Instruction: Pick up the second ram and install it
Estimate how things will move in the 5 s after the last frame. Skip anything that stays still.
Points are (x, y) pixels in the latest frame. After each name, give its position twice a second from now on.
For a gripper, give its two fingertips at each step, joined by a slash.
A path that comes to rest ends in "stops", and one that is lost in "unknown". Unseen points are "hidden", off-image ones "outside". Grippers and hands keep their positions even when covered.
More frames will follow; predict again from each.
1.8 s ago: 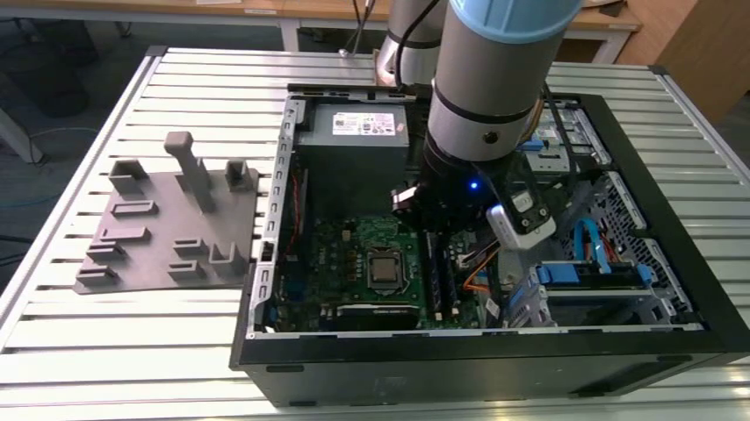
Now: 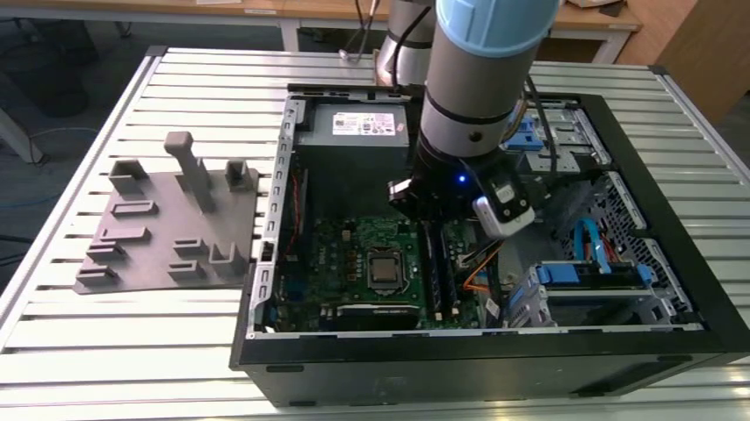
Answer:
gripper: (434, 233)/(434, 233) (432, 231)/(432, 231) (432, 234)/(432, 234) (431, 235)/(431, 235) (430, 236)/(430, 236) (432, 232)/(432, 232) (432, 237)/(432, 237) (434, 246)/(434, 246) (435, 254)/(435, 254) stops

